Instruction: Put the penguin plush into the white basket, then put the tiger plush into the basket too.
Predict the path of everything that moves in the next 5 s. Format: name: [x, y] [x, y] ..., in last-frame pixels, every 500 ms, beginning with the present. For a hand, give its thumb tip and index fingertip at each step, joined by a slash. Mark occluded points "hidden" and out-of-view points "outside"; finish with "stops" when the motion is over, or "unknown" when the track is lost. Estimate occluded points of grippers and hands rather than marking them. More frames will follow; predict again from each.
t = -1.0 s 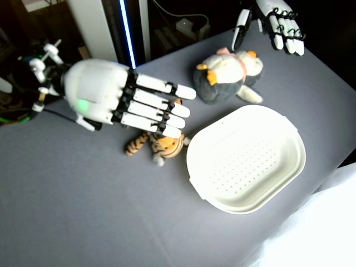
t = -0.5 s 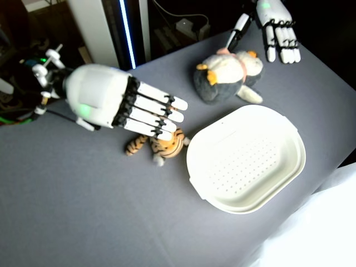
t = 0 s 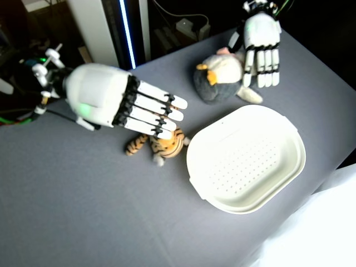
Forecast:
grey and white penguin plush: [229, 77] [233, 75] [262, 84] [274, 100] [273, 122] [273, 130] stops
orange striped tiger plush: [156, 127] [156, 127] [156, 127] [156, 127] [156, 127] [156, 127] [156, 127] [156, 127] [155, 126] [183, 115] [202, 132]
left robot hand: [152, 99]/[185, 105] [152, 99]/[185, 105] [152, 100]/[185, 107] [152, 99]/[185, 106] [151, 97]/[186, 103] [150, 96]/[182, 99] [148, 94]/[174, 94] [147, 96]/[167, 95] [148, 103]/[160, 105] [166, 82]/[185, 78] [190, 93]/[223, 90]
right robot hand: [229, 55]/[246, 85] [237, 57]/[250, 80] [268, 68]/[290, 89] [278, 80]/[305, 102] [272, 94]/[305, 119] [259, 88]/[297, 106] [241, 69]/[285, 74] [229, 58]/[277, 55] [229, 57]/[278, 54] [230, 57]/[278, 55] [233, 55]/[285, 51]

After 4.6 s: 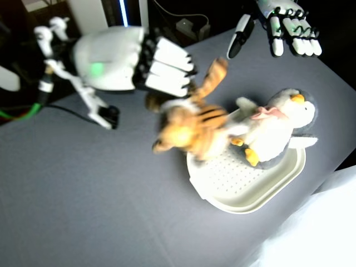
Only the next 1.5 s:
orange striped tiger plush: [188, 112] [205, 137] [219, 156] [219, 156]
left robot hand: [170, 78]/[190, 72] [195, 97]/[231, 94] [204, 103]/[254, 99] [146, 56]/[204, 34]
right robot hand: [230, 57]/[278, 55] [234, 55]/[287, 50] [241, 48]/[298, 39] [261, 27]/[316, 6]

